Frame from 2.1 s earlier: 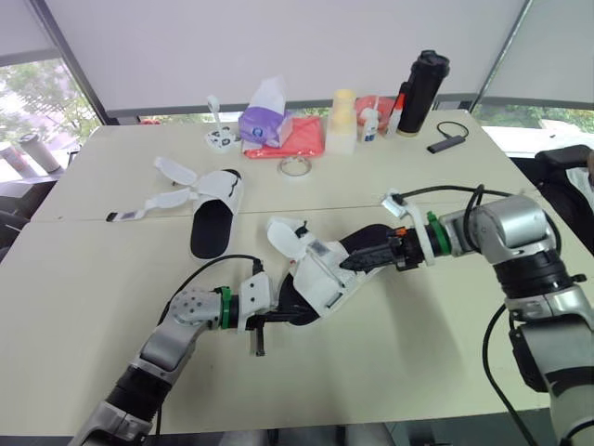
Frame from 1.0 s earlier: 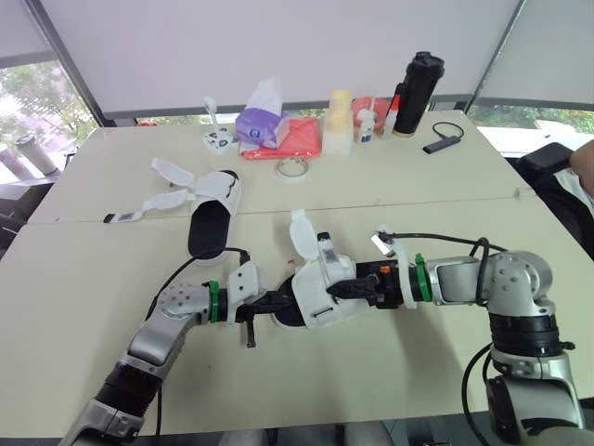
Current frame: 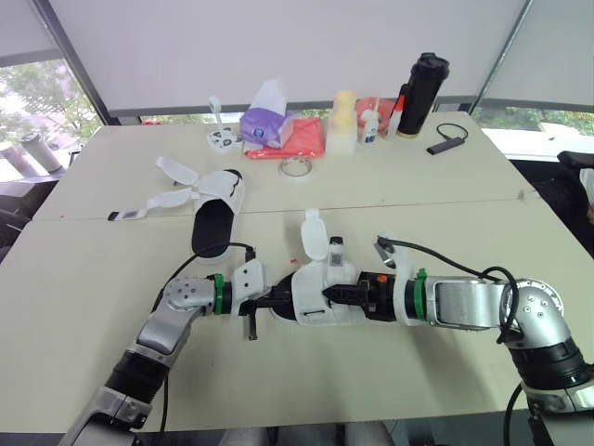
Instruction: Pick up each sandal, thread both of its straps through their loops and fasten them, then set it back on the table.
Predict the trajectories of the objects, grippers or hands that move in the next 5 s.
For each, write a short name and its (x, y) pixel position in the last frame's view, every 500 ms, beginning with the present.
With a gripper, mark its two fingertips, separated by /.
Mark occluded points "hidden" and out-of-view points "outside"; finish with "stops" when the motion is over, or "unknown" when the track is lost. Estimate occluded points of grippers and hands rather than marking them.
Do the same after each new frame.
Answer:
white and black strap sandal: (350, 295) (350, 295) (350, 295) (350, 295) (350, 295) (351, 298) (357, 311) (362, 324) (365, 329) stops
right gripper: (322, 293)/(326, 295) (327, 294)/(330, 295) (352, 293)/(363, 284) (358, 242)/(377, 229) (313, 218)/(317, 220) (291, 239)/(296, 240) (296, 262)/(300, 261) (301, 284)/(304, 282) (306, 302)/(305, 282) (312, 315)/(305, 268) (315, 329)/(322, 274)

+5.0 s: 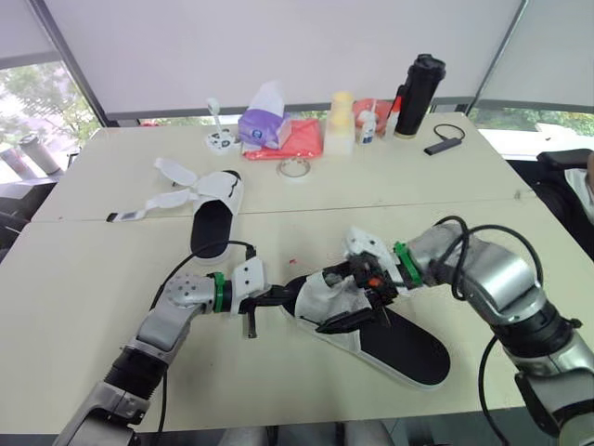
left gripper: (293, 292)/(291, 298) (294, 292)/(292, 298) (295, 292)/(293, 298) (299, 292)/(297, 298) (299, 292)/(297, 298) (298, 292)/(296, 298) (297, 292)/(295, 298) (299, 292)/(297, 298) (301, 291)/(299, 297) (305, 287)/(303, 294) (303, 293)/(302, 299)
right gripper: (316, 331)/(322, 272) (312, 300)/(317, 295) (298, 274)/(311, 288) (321, 297)/(327, 298) (324, 271)/(328, 273) (316, 267)/(320, 269) (320, 267)/(324, 268) (324, 244)/(327, 243) (320, 248)/(322, 245) (309, 273)/(310, 268) (301, 315)/(298, 301)

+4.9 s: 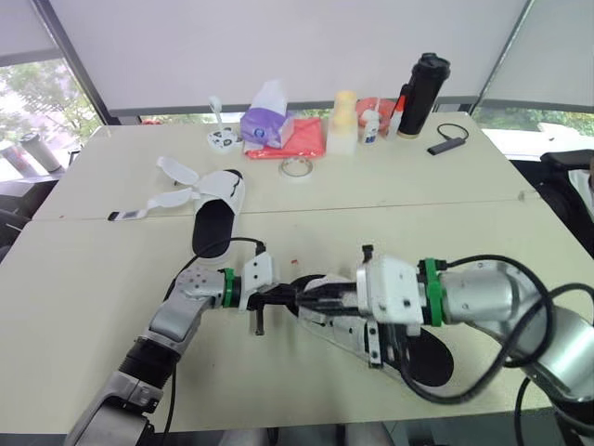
left gripper: (303, 293)/(302, 299) (303, 295)/(301, 301) (307, 295)/(305, 301) (303, 308)/(301, 315) (304, 303)/(301, 310) (304, 297)/(301, 304) (305, 305)/(302, 312) (307, 329)/(303, 334) (308, 326)/(305, 332) (311, 321)/(308, 327) (312, 319)/(309, 324)
right gripper: (295, 300)/(296, 295) (336, 413)/(312, 334) (367, 364)/(366, 341) (355, 367)/(363, 353) (344, 369)/(353, 356) (333, 371)/(343, 359) (324, 372)/(335, 362) (317, 373)/(329, 364) (313, 374)/(328, 361) (299, 384)/(308, 379) (297, 380)/(302, 380)

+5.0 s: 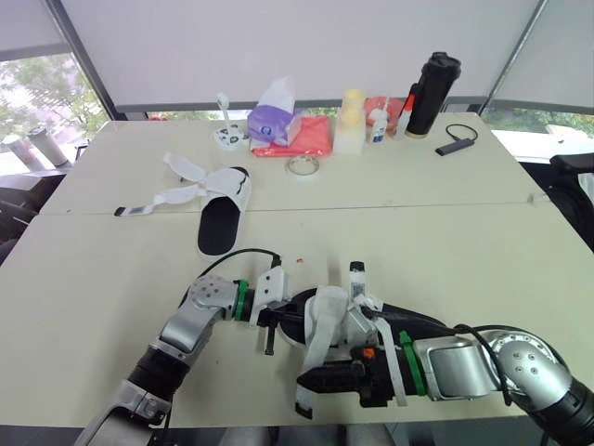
white and black strap sandal: (368, 329) (368, 328) (368, 328) (368, 328) (368, 328) (368, 328) (368, 328) (368, 328) (367, 326) (364, 319) (358, 309)
right gripper: (297, 380)/(302, 380) (310, 343)/(314, 344) (320, 315)/(324, 317) (321, 320)/(325, 322) (323, 324)/(328, 323) (320, 342)/(330, 325) (317, 359)/(331, 328) (330, 373)/(340, 332) (344, 378)/(348, 340) (325, 382)/(337, 351) (312, 371)/(330, 348)

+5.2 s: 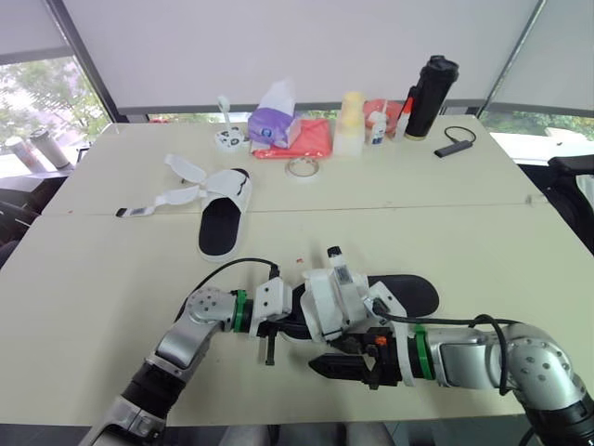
right gripper: (308, 363)/(328, 343) (316, 366)/(334, 343) (321, 358)/(331, 343) (324, 354)/(330, 347) (327, 367)/(339, 350) (326, 372)/(342, 346) (320, 365)/(337, 340) (319, 355)/(332, 338) (326, 353)/(330, 351) (340, 400)/(344, 395) (348, 401)/(352, 397)

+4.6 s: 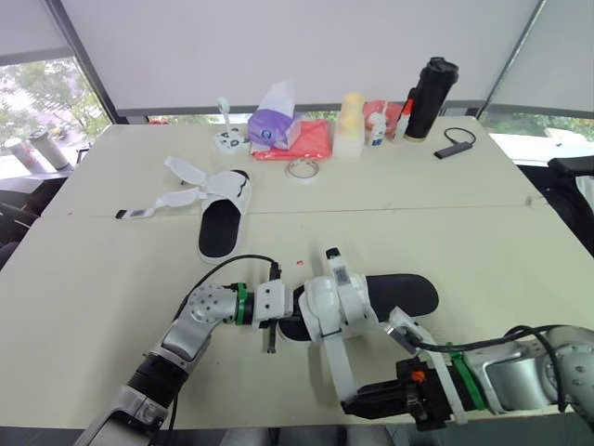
right gripper: (343, 409)/(346, 404) (350, 399)/(354, 395) (341, 352)/(344, 349) (338, 313)/(349, 301) (336, 274)/(353, 252) (335, 262)/(354, 242) (334, 292)/(351, 290) (333, 322)/(348, 338) (316, 348)/(332, 366) (322, 345)/(327, 348) (308, 305)/(311, 309)

